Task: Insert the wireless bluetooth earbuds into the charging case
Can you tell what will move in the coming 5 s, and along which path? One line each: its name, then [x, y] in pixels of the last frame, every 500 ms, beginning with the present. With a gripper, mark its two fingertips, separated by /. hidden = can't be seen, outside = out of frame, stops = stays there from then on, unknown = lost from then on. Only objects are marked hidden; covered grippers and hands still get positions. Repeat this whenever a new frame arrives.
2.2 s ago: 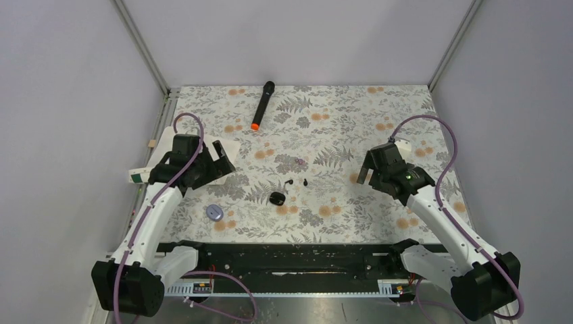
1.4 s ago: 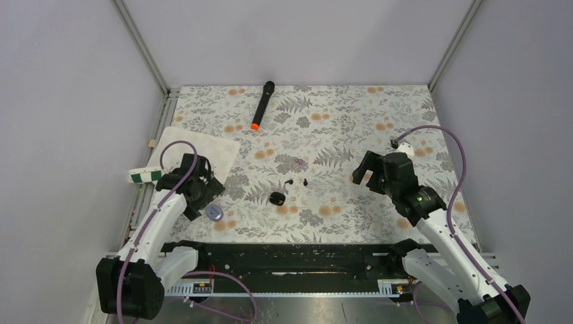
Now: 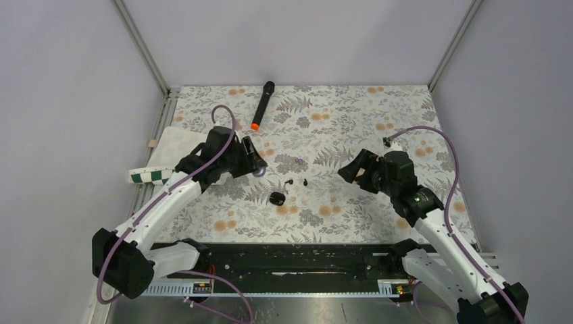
lavender earbud charging case: [259, 169] [291, 160] [293, 162] [293, 164] [293, 164] [294, 162] [295, 157] [295, 152] [293, 150] [289, 153] [288, 151]
robot's left gripper: [254, 169]/[265, 165] [290, 161]/[300, 154] [293, 165]/[302, 157] [292, 166]/[301, 158] [292, 166]/[301, 158] [286, 170]/[305, 155] [270, 151]/[287, 145] [280, 156]/[285, 153] [285, 154]/[286, 151] stops
robot's right gripper: [339, 171]/[355, 178] [309, 167]/[318, 169] [299, 169]/[308, 170] [295, 161]/[302, 162] [293, 162]/[298, 163] [298, 165]/[300, 166] [311, 157]/[313, 159] [300, 151]/[300, 154] [299, 148]/[299, 151] [294, 153]/[293, 155] [293, 153]/[292, 155]

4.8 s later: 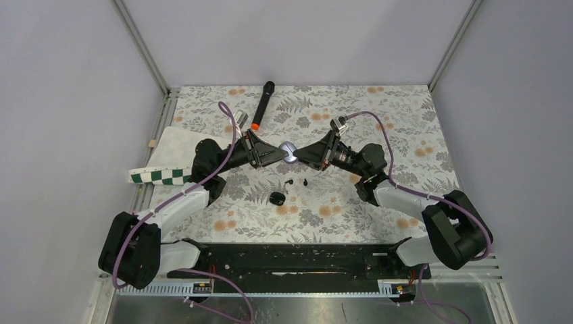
robot's left gripper: [289, 154]/[289, 152] [288, 151]/[288, 150] [286, 151]/[286, 149] [283, 146]/[282, 146] [282, 150]/[282, 149] [261, 141]/[275, 148] [255, 158]/[274, 184] [256, 151]/[276, 173] [264, 146]/[283, 168] [271, 142]/[289, 166] [275, 144]/[289, 169]

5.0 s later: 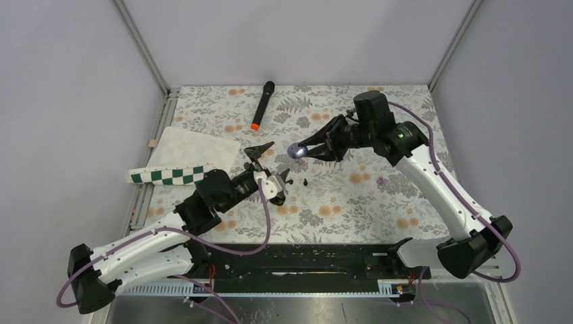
lavender earbud charging case: [297, 150] [298, 157] [295, 154] [294, 153] [293, 152] [291, 150] [282, 148] [273, 140] [280, 143] [283, 141] [284, 139]
robot's left gripper: [275, 143]/[290, 168] [282, 144]/[295, 168] [286, 146]/[297, 168] [289, 148]/[296, 163] [290, 149]/[294, 156] [287, 149]/[291, 155] [279, 146]/[284, 152] [261, 131]/[267, 134] [279, 143]/[281, 143] [282, 139]/[283, 139] [282, 137]/[283, 137]
robot's right gripper: [300, 146]/[303, 153] [300, 152]/[303, 159] [297, 148]/[300, 155] [294, 147]/[297, 154] [293, 146]/[296, 153] [291, 146]/[294, 153] [285, 138]/[294, 160] [310, 148]/[317, 154] [303, 142]/[303, 145] [300, 138]/[297, 138] [293, 140]/[291, 139]

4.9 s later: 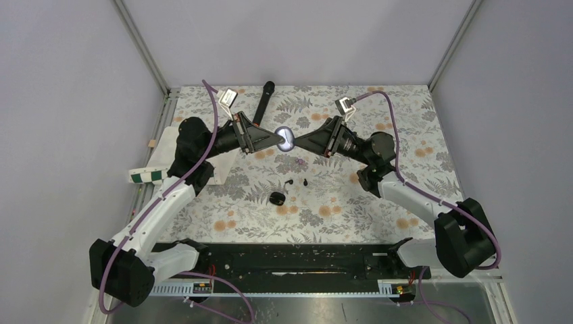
lavender earbud charging case: [284, 139] [284, 139] [281, 134] [279, 133] [278, 132] [276, 132] [272, 139] [270, 147] [269, 155] [263, 154] [259, 152]
robot's left gripper: [282, 137]/[283, 137] [283, 137]/[283, 137] [279, 133]/[279, 133] [275, 131]/[274, 132] [273, 131]/[272, 132] [273, 132]/[272, 132] [267, 138]/[265, 140] [266, 142]/[266, 144] [266, 155]/[267, 156] [259, 152]/[260, 153] [256, 153]/[258, 153]
robot's right gripper: [294, 140]/[292, 140] [288, 139]/[287, 139] [287, 132]/[284, 134] [285, 129]/[281, 131] [284, 129]/[281, 131] [283, 129]/[280, 131] [286, 122]/[284, 127] [297, 142]/[302, 145] [331, 174]/[340, 177] [316, 186]/[322, 186] [301, 180]/[309, 179]

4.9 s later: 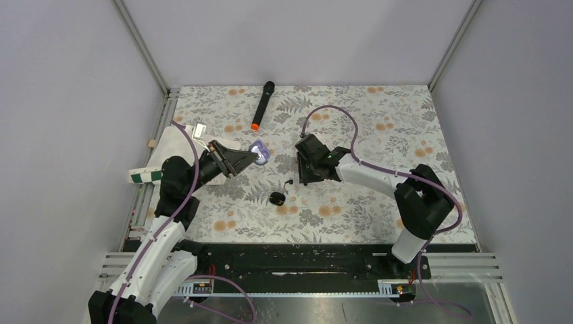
robot's right gripper: [301, 179]/[309, 178] [302, 183]/[310, 182] [306, 183]/[313, 182] [312, 187]/[319, 186] [309, 185]/[317, 184] [311, 183]/[319, 182] [318, 180]/[325, 179] [312, 175]/[321, 177] stops

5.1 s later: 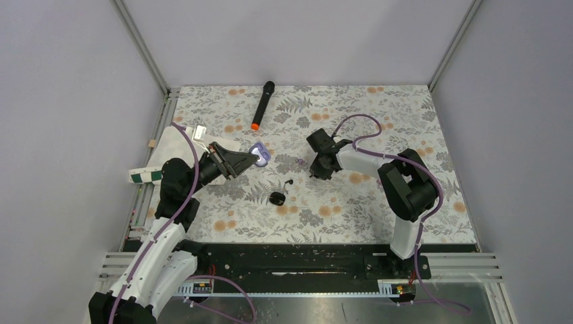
black earbud: [312, 176] [313, 176] [313, 159] [295, 148] [279, 148] [272, 150] [267, 152] [266, 152] [264, 150] hidden hidden
robot's right gripper: [315, 174]/[318, 176] [317, 175]/[320, 176] [319, 153]/[322, 154] [299, 145]/[302, 145] [281, 144]/[284, 144] [274, 151]/[277, 151] [267, 150]/[270, 150] [271, 149]/[274, 149] [267, 149]/[270, 149] [264, 150]/[267, 150] [270, 146]/[274, 146]

